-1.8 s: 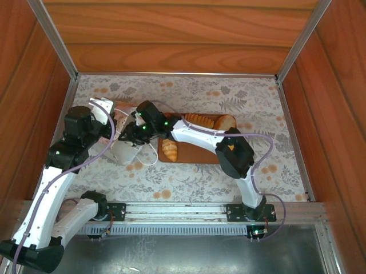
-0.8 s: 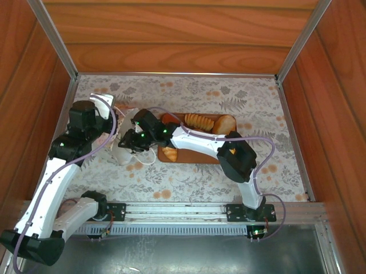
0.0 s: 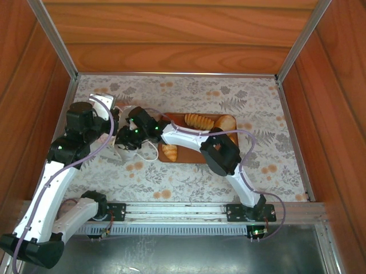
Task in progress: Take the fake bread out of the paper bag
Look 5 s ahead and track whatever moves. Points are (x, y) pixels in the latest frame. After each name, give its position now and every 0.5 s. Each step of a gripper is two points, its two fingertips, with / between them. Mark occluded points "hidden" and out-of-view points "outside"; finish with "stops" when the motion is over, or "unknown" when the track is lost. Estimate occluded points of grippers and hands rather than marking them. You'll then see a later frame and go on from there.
serving tongs: (113, 140) (112, 140) (109, 141) (110, 143) (111, 144) (112, 145) (112, 146) (110, 147) (112, 146) (119, 147) (127, 149)
robot's left gripper: (118, 110)/(119, 110) (123, 111)/(123, 111) (126, 112)/(126, 112) (123, 112)/(124, 112) (119, 112)/(119, 112) (119, 114)/(119, 114) (120, 115)/(120, 115) (122, 116)/(122, 116) (123, 117)/(123, 117) (122, 117)/(122, 117) (118, 116)/(118, 116)
robot's right gripper: (112, 143)/(118, 147) (107, 142)/(113, 146) (104, 144)/(110, 148) (106, 145)/(110, 147) (123, 149)/(127, 150) (116, 148)/(122, 150) (113, 150)/(120, 153) (109, 151)/(116, 154) (110, 153)/(114, 155) (120, 149)/(124, 151) (127, 152)/(131, 153)

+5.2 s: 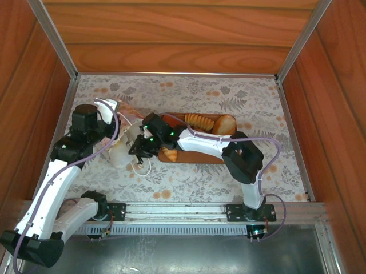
patterned paper bag: (114, 132) (113, 131) (115, 127) (114, 126) (113, 124) (113, 126) (114, 127) (115, 126) stops
large striped croissant: (111, 139) hidden hidden hidden hidden hidden (114, 135) (115, 139) (120, 143) (124, 142) (127, 142)
serving tongs: (129, 150) (123, 146) (124, 144) (121, 142) (118, 139) (121, 140) (124, 141) (126, 144) (132, 147) (139, 147) (144, 149)
robot's left gripper: (118, 116)/(118, 116) (122, 117)/(122, 117) (125, 114)/(126, 114) (126, 114)/(126, 114) (126, 113)/(126, 113) (125, 113)/(125, 113) (122, 110)/(122, 110) (122, 110)/(123, 110) (127, 115)/(127, 116) (126, 113)/(126, 113) (127, 112)/(127, 112)
robot's right gripper: (130, 153)/(134, 155) (125, 148)/(132, 151) (125, 146)/(132, 149) (122, 143)/(129, 146) (120, 141)/(127, 145) (121, 142)/(126, 144) (125, 143)/(129, 145) (127, 147)/(132, 148) (134, 152)/(138, 154) (140, 151)/(144, 153) (144, 151)/(148, 153)

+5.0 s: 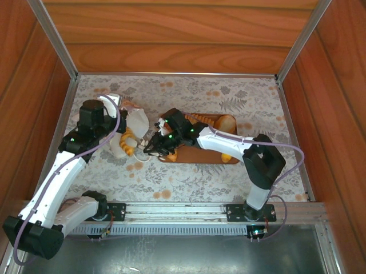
large striped croissant: (127, 142) (135, 143) (153, 141) (174, 138) (197, 133) (194, 140) (190, 147) (187, 152) (189, 152) stops
serving tongs: (144, 149) (156, 151) (174, 152) (193, 154) (212, 154) (209, 156) (205, 159) (203, 160) (205, 159) (209, 155) (201, 162)
robot's left gripper: (127, 112)/(127, 112) (127, 111)/(127, 111) (123, 109)/(124, 109) (121, 107)/(121, 107) (119, 108)/(120, 108) stops
robot's right gripper: (145, 152)/(148, 153) (156, 155)/(160, 156) (170, 162)/(173, 164) (194, 158)/(198, 159) (212, 160)/(216, 161) (206, 165)/(211, 167) (199, 165)/(204, 166) (202, 162)/(207, 163) (205, 163)/(213, 164) (210, 159)/(219, 160) (200, 165)/(206, 166)

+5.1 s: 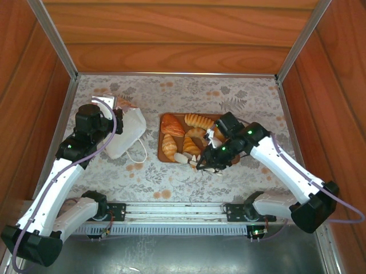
patterned paper bag: (117, 126) (117, 126) (117, 126) (117, 126) (117, 126) (118, 126) (118, 131) (118, 133) (126, 119) (135, 100) (128, 99)
large striped croissant: (191, 151) (192, 151) (201, 151) (201, 152) (201, 153) (197, 154) stops
serving tongs: (198, 164) (202, 168) (215, 170) (216, 160) (215, 155) (211, 154) (213, 143) (219, 133) (230, 124) stops
robot's left gripper: (121, 110)/(121, 110) (121, 110)/(121, 110) (121, 110)/(121, 110) (121, 110)/(121, 110) (121, 110)/(121, 110) (122, 110)/(122, 110) (120, 115)/(120, 115) (111, 124)/(112, 124) (114, 90)/(114, 90) (117, 66)/(117, 66) (115, 58)/(116, 58)
robot's right gripper: (198, 168)/(204, 169) (201, 172)/(207, 173) (214, 175)/(222, 174) (221, 164)/(229, 163) (213, 160)/(220, 160) (209, 161)/(216, 161) (213, 147)/(220, 147) (213, 138)/(220, 138) (226, 128)/(234, 130) stops

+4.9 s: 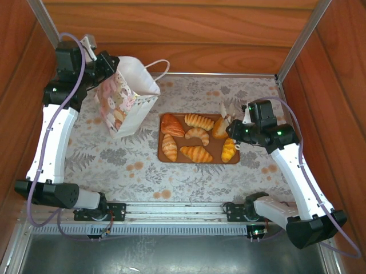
patterned paper bag: (128, 98) (131, 102) (131, 92) (121, 94) stops
serving tongs: (230, 126) (230, 126) (230, 126) (229, 124) (236, 121) (250, 118) (255, 120) (253, 126) (252, 131) (250, 133) (250, 134)
robot's left gripper: (117, 58)/(117, 58) (118, 57)/(118, 57) (119, 64)/(119, 64) (100, 81)/(100, 81) (90, 89)/(104, 76) (80, 100)/(100, 90) (82, 124)/(102, 115) (80, 127)/(101, 118) (84, 133)/(103, 123) stops
robot's right gripper: (227, 130)/(234, 132) (226, 129)/(233, 132) (226, 129)/(233, 131) (225, 128)/(232, 131) (232, 124)/(239, 127) (244, 122)/(251, 125) (248, 131)/(254, 133) (248, 136)/(255, 138) (247, 140)/(258, 142) (247, 139)/(258, 141) (244, 140)/(260, 144)

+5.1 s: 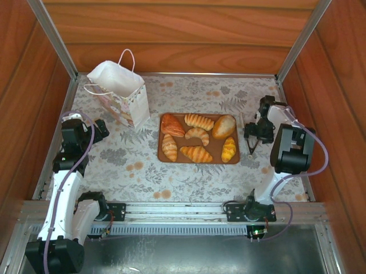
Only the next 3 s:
robot's left gripper: (82, 130)/(103, 121) (74, 131)/(96, 123) (80, 130)/(101, 124) (90, 123)/(110, 120) (94, 122)/(114, 120) stops
robot's right gripper: (246, 139)/(263, 143) (256, 130)/(273, 135) (247, 126)/(262, 129) (248, 119)/(264, 121) (242, 126)/(257, 129) (239, 119)/(254, 121) (237, 120)/(255, 122)

